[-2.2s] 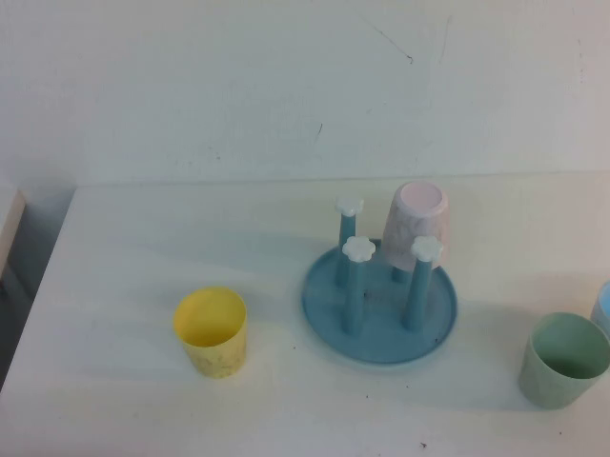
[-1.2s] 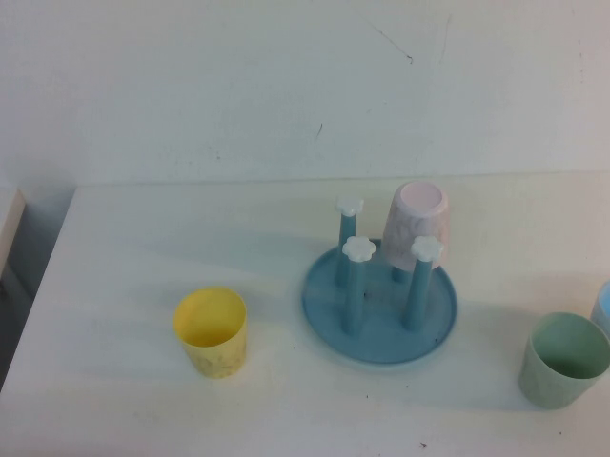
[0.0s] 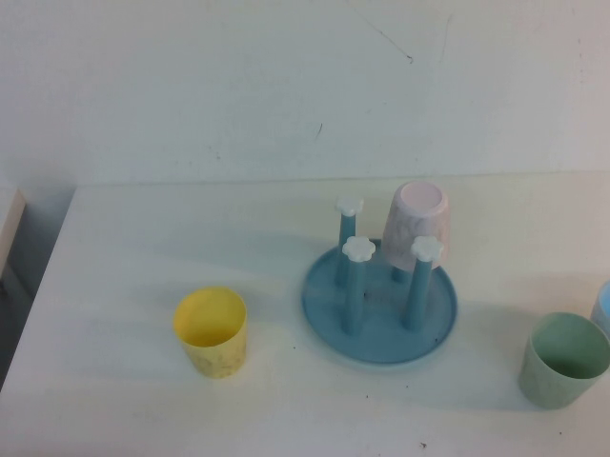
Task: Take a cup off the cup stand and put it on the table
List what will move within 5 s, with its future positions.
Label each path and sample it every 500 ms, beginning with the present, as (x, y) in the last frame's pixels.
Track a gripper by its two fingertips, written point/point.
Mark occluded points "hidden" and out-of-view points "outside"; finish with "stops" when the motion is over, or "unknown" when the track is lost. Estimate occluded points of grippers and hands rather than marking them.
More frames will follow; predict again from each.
robot's right gripper: outside outside outside outside outside (499, 159)/(500, 158) (417, 190)/(442, 159) (410, 199)/(435, 168) (403, 215)/(426, 185) (405, 215)/(428, 185) (407, 224)/(430, 194)

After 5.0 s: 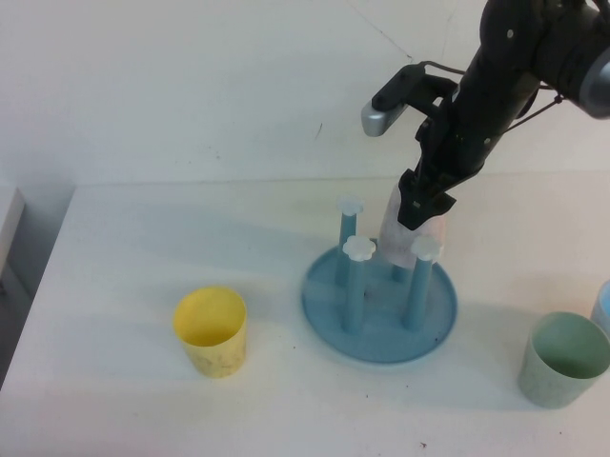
pink cup: (413, 225) (412, 224) (437, 103) (492, 211) (521, 249) (517, 221) (514, 231) (512, 234) (512, 228) (515, 201) (516, 200)
robot's left gripper: outside outside outside outside outside outside outside (24, 426)/(24, 426) (181, 448)/(181, 448) (248, 299)/(268, 313) (389, 211)/(411, 235)
robot's right gripper: (407, 224)/(430, 194) (407, 220)/(429, 191) (433, 97)/(471, 66) (515, 242)/(541, 241) (543, 230)/(552, 272) (553, 176)/(547, 239) (546, 196)/(545, 257) (543, 200)/(543, 258) (543, 200)/(544, 258) (550, 171)/(543, 232) (550, 170)/(543, 231)

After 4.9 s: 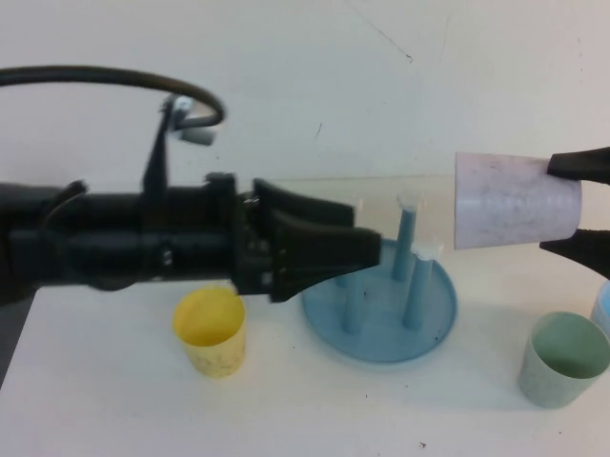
pink cup: (516, 200) (516, 199) (519, 196) (515, 205) (523, 204) (532, 203) (453, 207) (272, 337) (278, 363) (285, 362) (286, 362)
robot's left gripper: (359, 225)/(379, 247) (454, 197)/(481, 221) (525, 200)/(554, 221) (541, 225)/(543, 227) (530, 242)/(531, 244) (561, 227)/(562, 228) (485, 234)/(486, 235) (303, 365)/(304, 367) (300, 393)/(301, 395) (307, 381)/(322, 407) (335, 333)/(348, 352)
robot's right gripper: (550, 170)/(543, 231) (550, 169)/(543, 230) (549, 170)/(543, 229) (546, 190)/(546, 244) (547, 248)/(547, 250) (546, 270)/(546, 270) (546, 285)/(546, 285) (546, 285)/(546, 285) (546, 285)/(546, 285) (546, 285)/(546, 285) (553, 258)/(553, 258)

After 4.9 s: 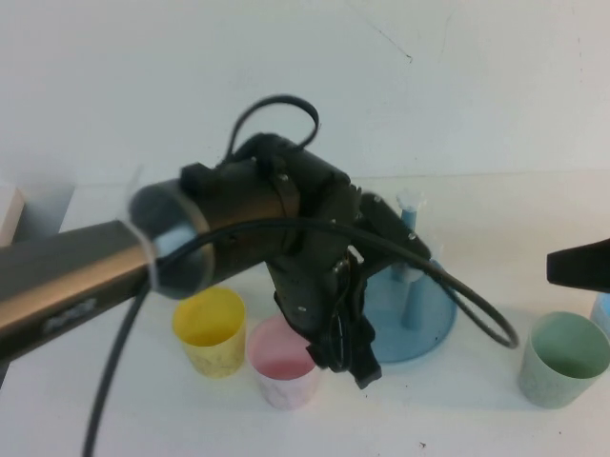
robot's left gripper: (327, 336)/(346, 365) (315, 307)/(315, 308) (147, 357)/(147, 358) (81, 395)/(81, 395) stops
robot's right gripper: (547, 269)/(547, 269) outside outside outside outside outside outside outside outside outside outside

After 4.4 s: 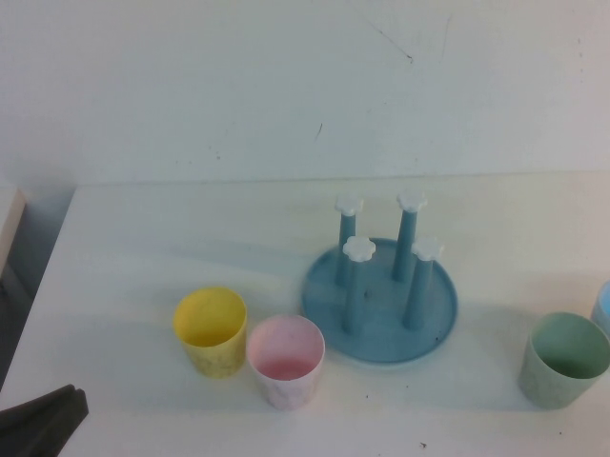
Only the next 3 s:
robot's left gripper: (83, 399)/(84, 399) (83, 399)/(84, 399) (80, 396)/(80, 396) outside outside outside outside

